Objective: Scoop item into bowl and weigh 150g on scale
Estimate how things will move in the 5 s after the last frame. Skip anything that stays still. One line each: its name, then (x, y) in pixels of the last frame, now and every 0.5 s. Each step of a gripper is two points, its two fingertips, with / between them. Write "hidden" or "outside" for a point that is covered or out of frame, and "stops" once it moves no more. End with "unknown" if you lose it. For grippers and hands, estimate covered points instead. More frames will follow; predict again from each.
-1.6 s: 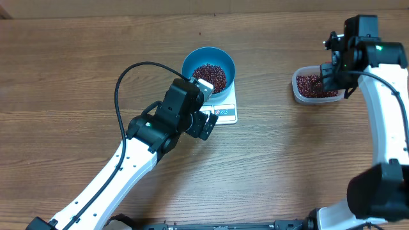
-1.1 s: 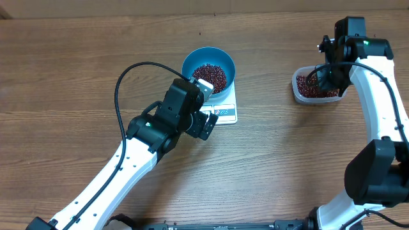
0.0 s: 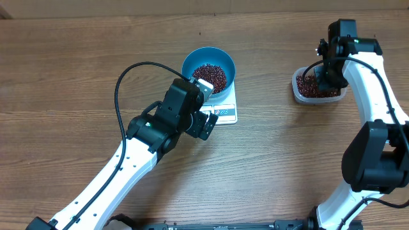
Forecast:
robot's right gripper: (332, 85)/(332, 85) (335, 86)/(335, 86) (321, 97)/(321, 97) (311, 94)/(311, 94) (317, 94)/(317, 94) (313, 95)/(313, 95) (317, 95)/(317, 95) (315, 94)/(315, 94) (311, 95)/(311, 95) (326, 94)/(326, 94) (325, 93)/(325, 93)

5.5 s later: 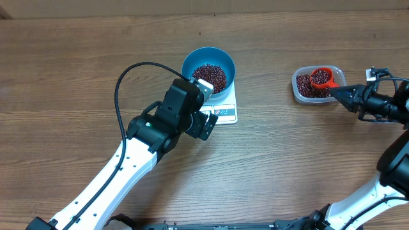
red scoop with blue handle: (325, 80) (327, 73) (309, 71) (278, 71) (247, 71) (230, 73) (223, 74) (223, 70) (223, 68) (220, 74) (219, 69)
robot's right gripper: (331, 91)/(331, 91) (332, 86)/(332, 86) (314, 82)/(314, 82) (258, 91)/(258, 91) (248, 87)/(248, 87) (246, 83)/(246, 83) (230, 84)/(230, 84) (233, 80)/(233, 80) (234, 79)/(234, 79) (227, 86)/(227, 86) (229, 78)/(229, 78)

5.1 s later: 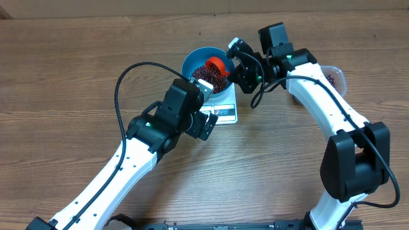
red scoop with blue handle: (219, 68) (224, 62) (221, 58) (246, 59) (296, 63) (327, 66) (324, 75) (325, 83) (323, 84) (322, 86) (320, 88)
robot's right gripper: (231, 78)/(231, 78) (237, 73)/(237, 73) (237, 67)/(237, 67) (245, 65)/(245, 65) (296, 84)/(296, 84) (329, 76)/(329, 76) (328, 86)/(328, 86) (326, 91)/(326, 91) (325, 91)/(327, 92) (324, 90)/(328, 90) (326, 86)/(327, 87)

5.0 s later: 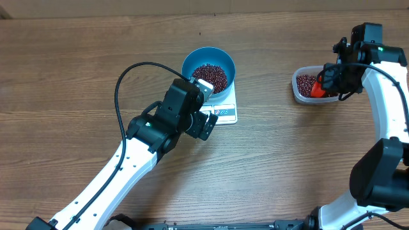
robot's right gripper: (326, 86)/(327, 87) (329, 85)/(329, 85) (333, 87)/(333, 87) (333, 88)/(333, 88) (326, 91)/(326, 91) (319, 91)/(319, 91) (310, 90)/(310, 90) (315, 89)/(315, 89) (325, 89)/(325, 89) (320, 92)/(320, 92) (328, 94)/(328, 94)

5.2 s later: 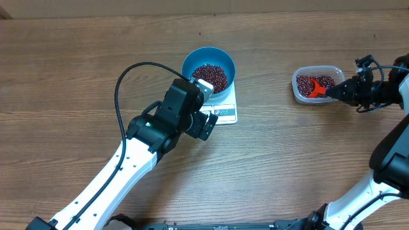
red scoop with blue handle: (318, 89) (320, 88) (322, 86) (321, 84) (317, 82) (316, 79) (285, 74) (250, 75) (235, 72) (234, 66) (235, 63)
robot's right gripper: (328, 94)/(328, 94) (328, 93)/(328, 93) (336, 92)/(336, 92) (341, 91)/(341, 91) (338, 92)/(338, 92) (338, 89)/(338, 89) (309, 82)/(309, 82) (270, 81)/(270, 81) (258, 81)/(258, 81) (258, 72)/(258, 72) (258, 69)/(258, 69)

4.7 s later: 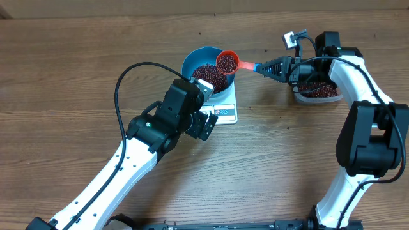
red scoop with blue handle: (234, 64) (233, 64) (225, 65) (222, 65) (222, 59) (221, 57) (221, 53) (219, 59) (240, 64) (277, 62) (309, 72)
robot's right gripper: (258, 70)/(258, 70) (256, 66)/(256, 66) (239, 70)/(239, 70) (242, 68)/(242, 68) (242, 62)/(242, 62) (241, 65)/(241, 64) (243, 56)/(243, 55) (243, 62)/(243, 62) (254, 60)/(254, 60) (288, 64)/(288, 64) (321, 78)/(321, 78)

